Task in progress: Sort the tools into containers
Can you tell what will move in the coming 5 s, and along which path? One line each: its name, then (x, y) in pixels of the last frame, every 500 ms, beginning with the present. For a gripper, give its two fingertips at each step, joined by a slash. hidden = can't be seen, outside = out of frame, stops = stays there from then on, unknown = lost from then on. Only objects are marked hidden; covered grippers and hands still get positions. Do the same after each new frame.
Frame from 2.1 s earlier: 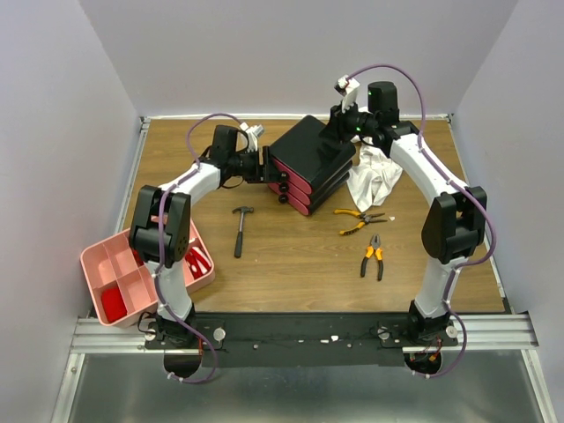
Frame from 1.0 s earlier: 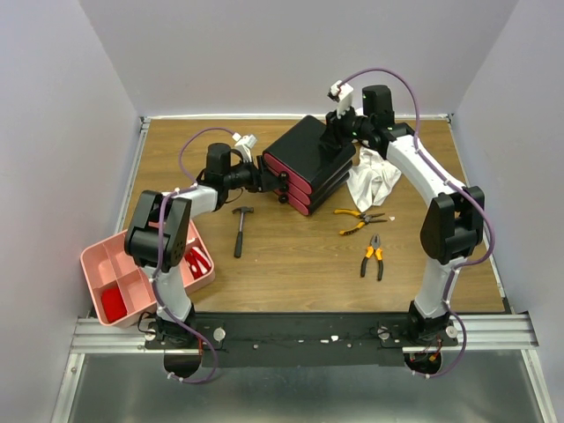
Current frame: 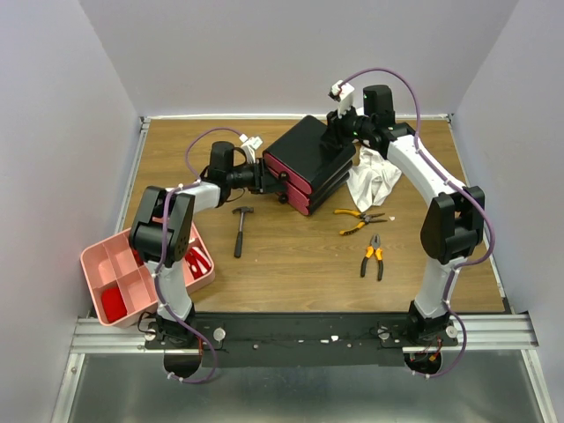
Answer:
pink drawer with black knob: (301, 174) (284, 189) (278, 197) (277, 198) (277, 198) (277, 198) (277, 198) (276, 199) stops
orange and black combination pliers: (373, 256) (373, 256) (373, 256) (373, 256) (373, 256) (373, 256) (377, 256) (356, 201) (287, 195) (274, 187) (269, 211)
robot's left gripper: (281, 187)/(285, 187) (264, 205)/(268, 206) (251, 215)/(264, 220) (232, 216)/(249, 228) (221, 202)/(242, 212) (210, 193)/(233, 202) (201, 190)/(225, 195) (197, 179)/(220, 180) (181, 177)/(204, 174) (170, 183)/(193, 178) (170, 180)/(192, 174)
robot's right gripper: (321, 138)/(326, 134) (320, 138)/(325, 133) (320, 139)/(329, 132) (356, 198)/(369, 190) (367, 242)/(383, 237) (375, 255)/(387, 251) (383, 257)/(384, 257) (365, 201)/(365, 201) (288, 192)/(288, 192) (277, 186)/(277, 184) (292, 191)/(298, 176)

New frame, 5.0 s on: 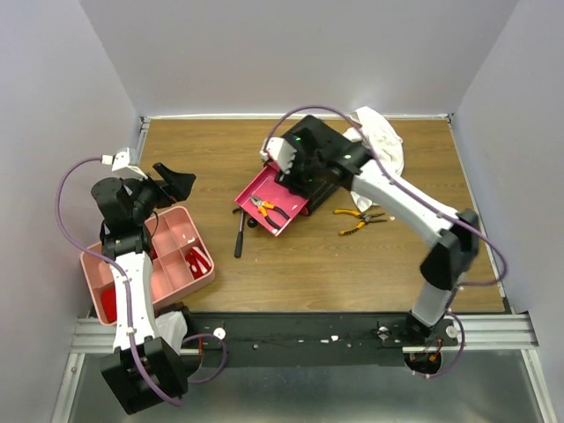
yellow needle-nose pliers: (360, 220) (360, 220) (360, 220) (359, 220) (317, 195) (274, 189) (271, 192) (270, 193) (270, 194) (271, 194) (276, 191)
robot's left gripper: (170, 180)/(192, 174) (172, 183)/(194, 178) (156, 187)/(180, 180) (146, 192)/(169, 183) (155, 185)/(177, 176) (161, 188)/(183, 181) (161, 188)/(183, 181) (162, 188)/(183, 180) (206, 202)/(228, 198) (234, 189)/(234, 189) (246, 212)/(246, 212)
robot's right gripper: (293, 191)/(298, 176) (358, 220)/(359, 204) (356, 232)/(352, 222) (357, 225)/(357, 225) (331, 185)/(331, 185) (263, 196)/(263, 196) (258, 196)/(258, 196) (263, 192)/(264, 184) (263, 163)/(269, 146) (334, 124)/(334, 124) (361, 112)/(361, 112)

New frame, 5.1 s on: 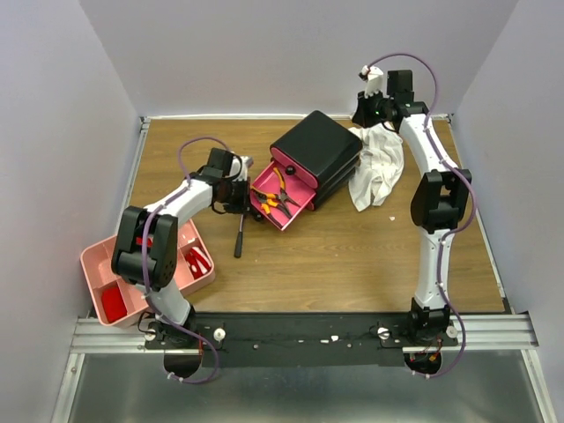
pink drawer with black knob: (281, 195) (292, 183) (292, 180) (297, 177) (307, 171) stops
pink drawer with black knob: (309, 177) (316, 175) (314, 176) (314, 176) (313, 177) (310, 178) (309, 179) (303, 184) (285, 197) stops
orange and black combination pliers: (272, 206) (284, 193) (283, 191) (288, 188) (295, 183) hidden hidden hidden hidden hidden hidden
yellow needle-nose pliers: (278, 190) (290, 180) (290, 179) (294, 176) (300, 172) hidden hidden hidden hidden hidden hidden
robot's left gripper: (254, 213)/(254, 213) (277, 181)/(277, 181) (281, 173)/(281, 173) (264, 187)/(264, 187) (288, 178)/(288, 178) (271, 194)/(286, 192) (282, 195)/(293, 192) (286, 195)/(289, 194) (255, 213)/(266, 211) (228, 216)/(246, 218) (239, 220)/(242, 220)
robot's right gripper: (353, 121)/(353, 121) (347, 134)/(347, 134) (345, 137)/(345, 137) stops

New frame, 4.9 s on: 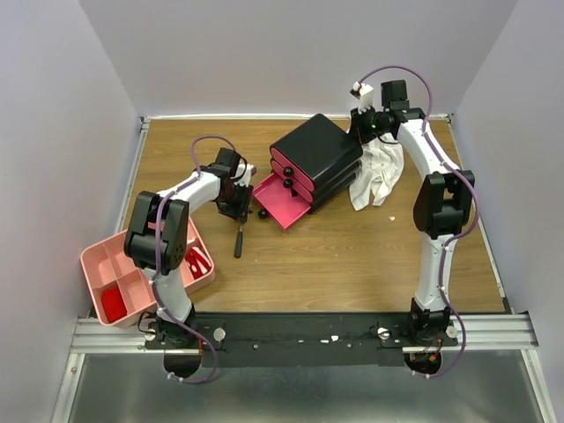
pink drawer with black knob: (283, 198) (283, 198) (283, 198) (283, 199) (282, 199) (281, 200) (281, 200) (281, 200) (288, 194) (302, 182) (306, 179)
small black-handled hammer: (241, 231) (239, 223) (266, 183) (279, 194) (279, 200) (277, 202) (277, 203) (277, 203) (283, 198) hidden hidden
robot's left gripper: (237, 218)/(245, 220) (238, 220)/(238, 220) (274, 169)/(274, 169) (280, 182)/(280, 182) (279, 192)/(279, 192) (271, 192)/(281, 188) (266, 184)/(274, 181) (242, 210)/(242, 210) (265, 204)/(265, 204) (283, 190)/(283, 190) (277, 195)/(287, 186)

